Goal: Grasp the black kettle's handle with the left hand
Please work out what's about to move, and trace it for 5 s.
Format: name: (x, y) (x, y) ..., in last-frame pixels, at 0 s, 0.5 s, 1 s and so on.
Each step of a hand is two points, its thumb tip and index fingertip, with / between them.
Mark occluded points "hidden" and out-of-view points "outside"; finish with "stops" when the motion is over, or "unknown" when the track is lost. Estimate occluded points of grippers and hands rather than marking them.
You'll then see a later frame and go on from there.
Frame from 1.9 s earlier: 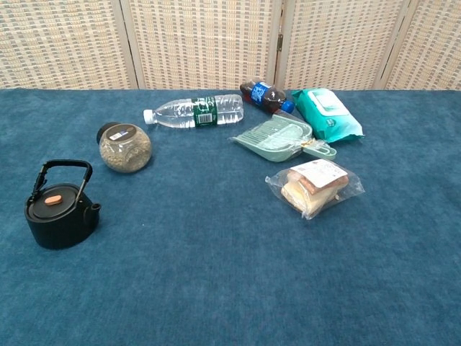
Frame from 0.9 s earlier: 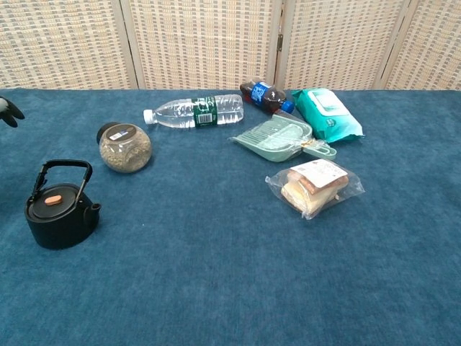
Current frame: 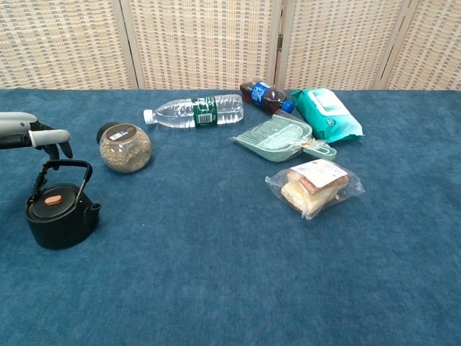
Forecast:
black kettle: (62, 210) (61, 209) (59, 210) (57, 215) (57, 218) (57, 218) (57, 218) (61, 216) (73, 208) (83, 200) (84, 200)
left robot hand: (68, 136)/(71, 156) (77, 135)/(84, 160) (65, 132)/(78, 158) (56, 158)/(72, 157) (49, 201)/(81, 150) (21, 237)/(84, 159) (5, 238)/(75, 160) (8, 227)/(75, 154) (28, 209)/(90, 144) (35, 193)/(89, 131) (36, 177)/(69, 141)

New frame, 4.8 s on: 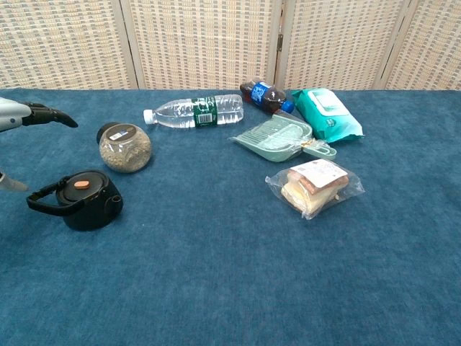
left robot hand: (27, 188)/(76, 125) (51, 161)/(58, 165) (63, 183)/(65, 189) (69, 200)/(66, 204) (74, 211)/(67, 211) (80, 220)/(67, 216) (84, 224)/(66, 213) (88, 226)/(65, 211) (91, 221)/(66, 211) (100, 190)/(76, 196) (105, 159)/(85, 181)

